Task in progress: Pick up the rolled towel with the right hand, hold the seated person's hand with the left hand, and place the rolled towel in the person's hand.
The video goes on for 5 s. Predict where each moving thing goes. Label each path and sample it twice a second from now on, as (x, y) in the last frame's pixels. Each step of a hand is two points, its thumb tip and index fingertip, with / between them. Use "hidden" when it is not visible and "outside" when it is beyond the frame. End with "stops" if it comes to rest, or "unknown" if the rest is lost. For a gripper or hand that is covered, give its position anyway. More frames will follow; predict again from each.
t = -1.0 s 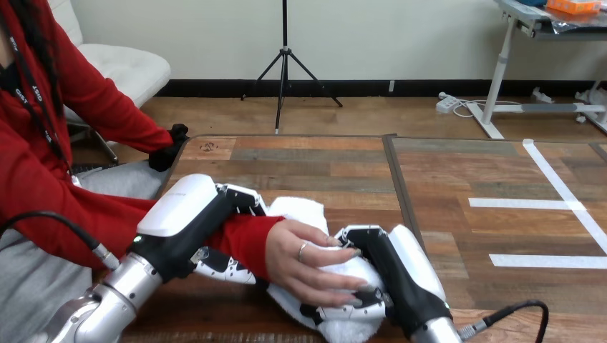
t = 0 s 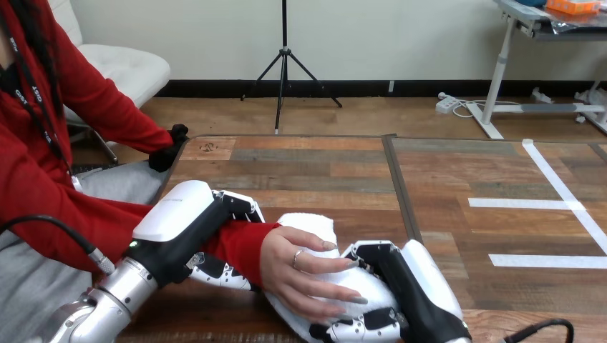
rolled white towel: (329, 286) (332, 292) (335, 297) (337, 302) (338, 305) (339, 305) (339, 305) (339, 305) (338, 305) (337, 303) (334, 299)
left robot hand: (261, 289)/(265, 227) (258, 292)/(263, 228) (256, 294)/(261, 228) (255, 296)/(260, 229) (256, 297)/(262, 229) (256, 298)/(262, 229) (256, 298)/(262, 229) (256, 298)/(263, 228) (257, 297)/(267, 223) (258, 294)/(268, 205) (256, 288)/(259, 173)
right robot hand: (310, 331)/(340, 262) (321, 335)/(342, 270) (333, 339)/(344, 279) (343, 342)/(346, 285) (352, 342)/(349, 287) (354, 342)/(350, 288) (355, 342)/(351, 288) (355, 342)/(352, 288) (354, 342)/(351, 288) (346, 341)/(348, 282) (323, 338)/(341, 262)
person's bare hand: (337, 246)/(359, 262) (340, 246)/(359, 284) (343, 245)/(358, 305) (345, 251)/(359, 319) (344, 268)/(363, 321) (343, 274)/(365, 320) (344, 275)/(367, 317) (344, 276)/(371, 313) (343, 277)/(372, 311) (339, 275)/(370, 306) (331, 266)/(368, 289)

